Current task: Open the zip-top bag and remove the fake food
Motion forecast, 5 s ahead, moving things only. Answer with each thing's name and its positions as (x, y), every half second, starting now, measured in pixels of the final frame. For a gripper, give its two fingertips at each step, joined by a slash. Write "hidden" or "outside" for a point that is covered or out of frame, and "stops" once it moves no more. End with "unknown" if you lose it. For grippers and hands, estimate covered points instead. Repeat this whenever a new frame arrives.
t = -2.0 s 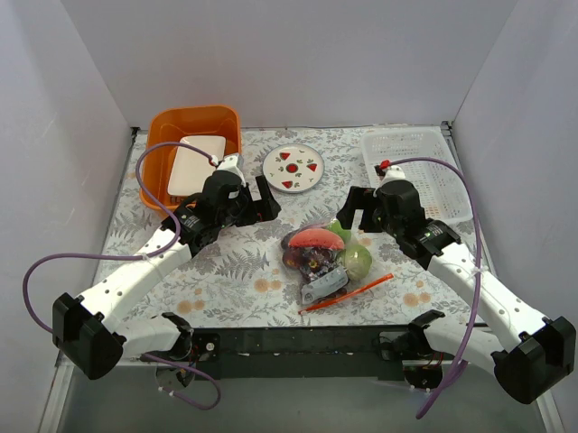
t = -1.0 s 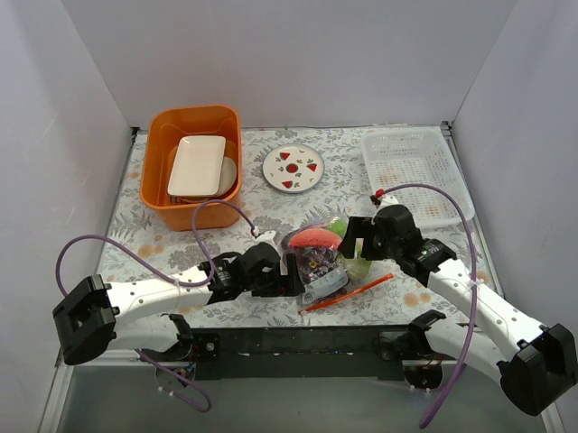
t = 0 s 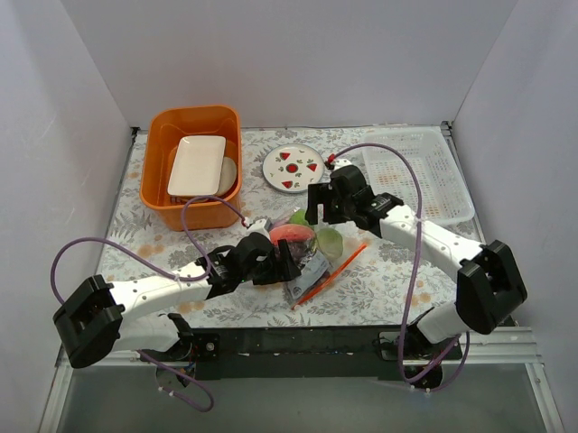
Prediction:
clear zip-top bag with orange zipper: (312, 255) (312, 253) (312, 253) (312, 253) (312, 253) (306, 250) (293, 243) stops
bunch of dark red grapes: (304, 264) (304, 263) (304, 263) (304, 263) (304, 263) (300, 259) (292, 250) stops
pale green cabbage: (329, 244) (329, 243) (329, 243) (329, 243) (329, 243) (323, 237) (312, 225) stops
red watermelon slice: (292, 235) (293, 235) (293, 235) (293, 235) (293, 235) (288, 232) (276, 225) (272, 227) stops
small green lime: (301, 222) (302, 221) (302, 221) (302, 221) (302, 221) (296, 218) (283, 211) stops
purple eggplant: (278, 230) (278, 230) (278, 230) (278, 230) (278, 230) (273, 228) (259, 224) (256, 226) stops
left gripper: (284, 241)/(299, 275) (286, 244)/(303, 280) (286, 245)/(303, 281) (286, 245)/(303, 281) (286, 246)/(303, 283) (281, 247)/(298, 284) (275, 250)/(291, 285) (276, 267)/(294, 300) (279, 268)/(295, 293) (286, 274)/(299, 289) (297, 282)/(304, 288)
right gripper: (309, 222)/(329, 223) (334, 238)/(356, 243) (338, 259)/(361, 267) (334, 269)/(359, 275) (332, 271)/(355, 276) (324, 263)/(345, 267) (315, 250)/(337, 255) (315, 280)/(335, 285) (313, 282)/(333, 288) (313, 286)/(332, 292) (314, 293)/(329, 298)

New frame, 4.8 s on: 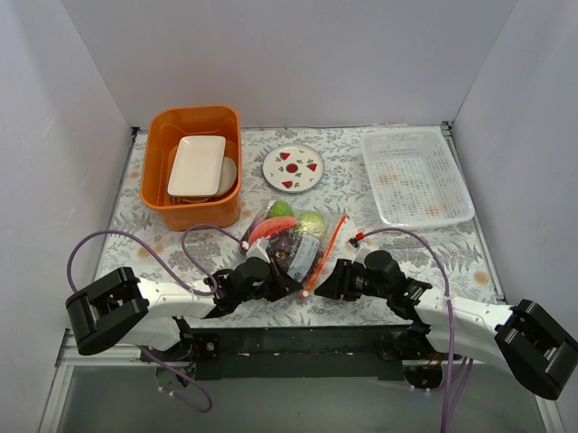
clear zip-top bag with orange zipper: (297, 244) (297, 245) (299, 247) (300, 248) (301, 249) (305, 253) (308, 255) (313, 252) stops
bunch of dark red grapes: (294, 251) (296, 252) (299, 253) (302, 254) (303, 255) (304, 259) (306, 262) (312, 259) (319, 255) (326, 256) (329, 257)
pale green cabbage: (312, 225) (312, 226) (313, 227) (314, 227) (314, 229) (317, 234) (323, 235) (325, 228) (320, 224) (315, 223) hidden
red watermelon slice: (272, 228) (273, 230) (276, 233) (278, 235) (278, 235) (282, 239) (285, 240) (291, 240) (295, 243) (295, 257) (293, 266)
small green lime: (280, 213) (280, 215) (280, 217) (281, 219) (281, 220) (285, 224) (295, 227) (303, 229) hidden hidden hidden
purple eggplant: (256, 227) (256, 229) (257, 233) (258, 236) (258, 237) (265, 241) hidden hidden hidden (292, 279) (292, 279)
dark red round fruit: hidden hidden hidden hidden hidden hidden (281, 264) hidden (307, 287) (310, 286) (312, 285)
left gripper: (294, 281)/(303, 288) (300, 283)/(305, 288) (304, 285)/(308, 289) (308, 286)/(312, 290) (308, 288)/(312, 291) (305, 289)/(309, 293) (303, 290)/(307, 294) (309, 286)/(313, 290) (319, 280)/(323, 285) (322, 260)/(329, 267) (323, 237)/(331, 252)
right gripper: (314, 292)/(332, 299) (312, 293)/(323, 298) (312, 292)/(318, 296) (312, 291)/(314, 295) (314, 290)/(317, 294) (326, 273)/(328, 277) (342, 246)/(344, 249) (350, 211)/(352, 214) (336, 191)/(338, 195) (321, 187)/(323, 191) (317, 188)/(319, 191)

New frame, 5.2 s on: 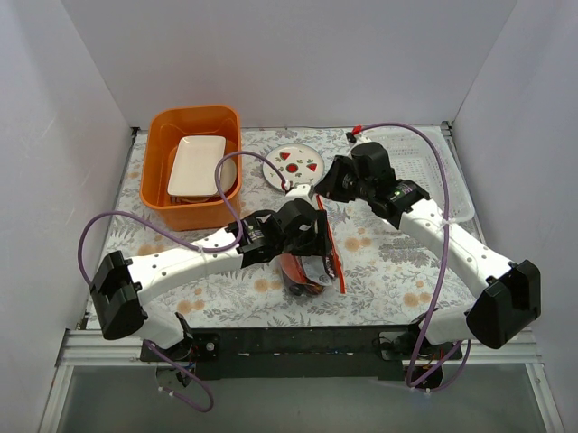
purple eggplant: (292, 279) (292, 280) (292, 280) (292, 280) (290, 283) (290, 283) (292, 288) (293, 291) stops
dark red round fruit: (312, 285) (312, 285) (312, 285) (312, 286) (311, 290) (311, 290) (316, 294) (317, 297) stops
left gripper: (324, 229)/(331, 251) (323, 226)/(326, 246) (323, 228)/(326, 240) (319, 233)/(321, 240) (314, 232)/(316, 236) (313, 232)/(315, 237) (309, 240)/(311, 245) stops
right gripper: (315, 189)/(317, 192) (312, 189)/(314, 193) (313, 190)/(314, 193) (314, 194)/(318, 198) (319, 223)/(333, 233) (327, 250)/(337, 258) (347, 248)/(355, 259) (336, 241)/(347, 255) (319, 247)/(332, 257) (316, 247)/(327, 256) (316, 250)/(325, 258)

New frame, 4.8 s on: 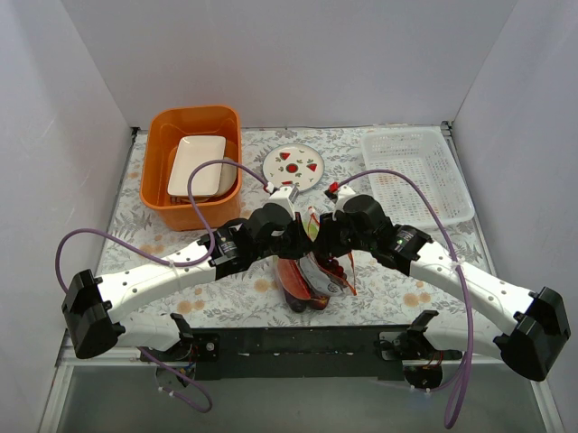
clear zip-top bag with orange zipper: (313, 262) (313, 262) (313, 264) (312, 265) (312, 266) (312, 266) (311, 262) (307, 258) (306, 257) (303, 259) (301, 261)
bunch of dark red grapes: (330, 264) (330, 265) (329, 265) (327, 264) (327, 256) (327, 239) (326, 210) (349, 183) (394, 163) (393, 164) (397, 180)
pale green cabbage: (310, 234) (310, 234) (309, 235) (308, 236) (307, 236) (305, 236) (303, 235) hidden hidden (291, 239) (293, 238)
red watermelon slice: (292, 277) (292, 278) (291, 279) (290, 280) (290, 280) (290, 279) (291, 273) (294, 265) (295, 263) (286, 270) (283, 273)
small green lime: hidden hidden hidden hidden hidden (281, 259) (278, 257) (273, 255) (271, 257) stops
purple eggplant: (293, 294) (292, 295) (291, 296) (291, 297) (290, 297) (289, 297) (287, 293) (285, 287) (284, 286) (282, 293) (282, 297)
dark red round fruit: (317, 299) (317, 300) (316, 301) (316, 301) (316, 301) (317, 300) (316, 295) (317, 288) (317, 287) (312, 292) (310, 294)
left gripper: (311, 243)/(312, 247) (311, 243)/(312, 247) (309, 243)/(311, 248) (307, 244)/(309, 248) (308, 243)/(309, 247) (309, 239)/(311, 244) (309, 234)/(310, 238) (306, 230)/(307, 235) (305, 229)/(307, 234) stops
right gripper: (316, 249)/(326, 258) (316, 251)/(323, 257) (316, 247)/(321, 252) (318, 242)/(322, 245) (324, 228)/(327, 232) (327, 206)/(330, 210) (330, 177)/(333, 181) (356, 148)/(359, 152) (403, 129)/(405, 134) (409, 130)/(419, 137) (405, 144)/(421, 150)

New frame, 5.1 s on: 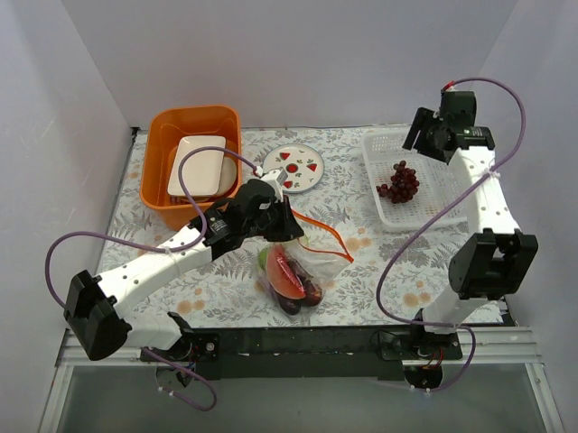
clear zip-top bag with orange zipper: (302, 261) (306, 263) (308, 268) (304, 271) (301, 272) (301, 268) (297, 263) (295, 260) stops
pale green cabbage: (294, 238) (297, 240) (300, 242) (304, 245) (303, 246) (304, 246) (313, 245) (320, 244) (328, 242) (344, 230) (382, 192)
red watermelon slice: (284, 272) (285, 275) (286, 278) (286, 277) (284, 279) (285, 278) (279, 272) (274, 267) stops
small green lime: (269, 259) (273, 259) (277, 260) (277, 258) (278, 257) (283, 253) (281, 245) (279, 241) stops
purple eggplant: (282, 297) (282, 298) (281, 301) (275, 297) (269, 296) (268, 292) (262, 281) (258, 274) stops
dark red round fruit: (311, 294) (311, 299) (310, 305) (304, 307) (298, 306) (296, 303) (286, 295) (279, 289) stops
left gripper: (302, 231)/(303, 235) (309, 233)/(311, 237) (310, 235)/(311, 240) (297, 227)/(293, 237) (283, 244)/(280, 257) (278, 255)/(277, 262) (276, 248)/(275, 252) (274, 241)/(273, 246) stops
right gripper: (404, 147)/(420, 152) (327, 217)/(341, 228) (315, 246)/(326, 259) (312, 247)/(327, 262) (307, 244)/(321, 260) (305, 239)/(316, 258) (314, 234)/(319, 256) (323, 231)/(325, 255) (331, 229)/(334, 253) (346, 217)/(349, 245) (380, 179)/(382, 204)

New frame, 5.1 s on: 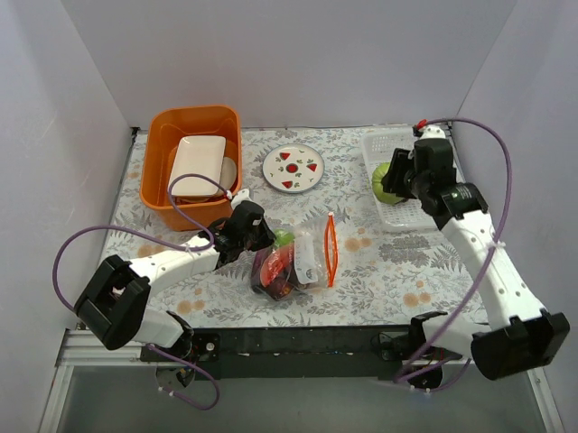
pale green cabbage: (391, 183) (395, 156) (383, 159) stops
red watermelon slice: (275, 265) (277, 268) (277, 269) (278, 271) (278, 272) (280, 274) (280, 275) (282, 274) (297, 254) (322, 249) (360, 209)
dark red round fruit: (279, 287) (281, 289) (282, 291) (282, 293) stops
left gripper: (275, 237)/(274, 242) (276, 241)/(274, 245) (276, 245)/(273, 250) (273, 250)/(270, 255) (272, 254)/(269, 258) (273, 256)/(271, 260) (274, 257)/(272, 262) (271, 258)/(269, 262) stops
right gripper: (388, 170)/(390, 194) (393, 149)/(401, 167) (384, 169)/(399, 178) (350, 227)/(364, 236) (323, 253)/(337, 262) (311, 251)/(320, 264) (300, 254)/(309, 268) (300, 250)/(306, 262) (310, 237)/(315, 248) (332, 236)/(339, 248) (372, 195)/(375, 210)

